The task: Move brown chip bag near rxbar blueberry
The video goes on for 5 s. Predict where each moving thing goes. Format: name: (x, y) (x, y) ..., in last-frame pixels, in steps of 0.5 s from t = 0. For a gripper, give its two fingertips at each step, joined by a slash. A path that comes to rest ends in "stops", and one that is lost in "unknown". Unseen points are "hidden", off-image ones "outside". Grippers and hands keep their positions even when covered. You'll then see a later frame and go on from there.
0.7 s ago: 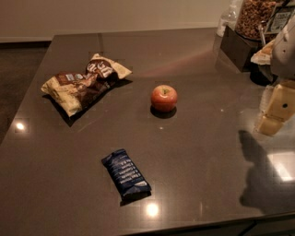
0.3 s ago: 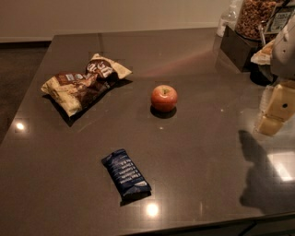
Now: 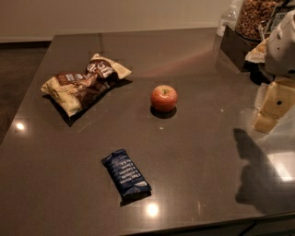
brown chip bag: (84, 85) (84, 85) (84, 85) (84, 85) (84, 85) (84, 85) (84, 85) (84, 85) (83, 88) (82, 95) (79, 108)
robot gripper: (255, 136)/(257, 107) (222, 121)/(222, 95) (190, 114)/(189, 89) (160, 111)/(158, 87) (130, 110)/(126, 87) (113, 112)/(107, 89) (100, 114)/(91, 94) (90, 110)/(81, 94) (81, 105)/(76, 95) (76, 104)/(74, 99) (75, 114)/(73, 109)

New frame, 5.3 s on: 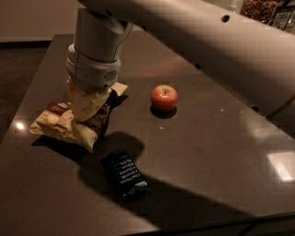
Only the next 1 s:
brown chip bag: (79, 116) (83, 123) (86, 129)
robot gripper: (80, 122)/(77, 117) (90, 129)/(87, 124) (95, 134)/(93, 130)

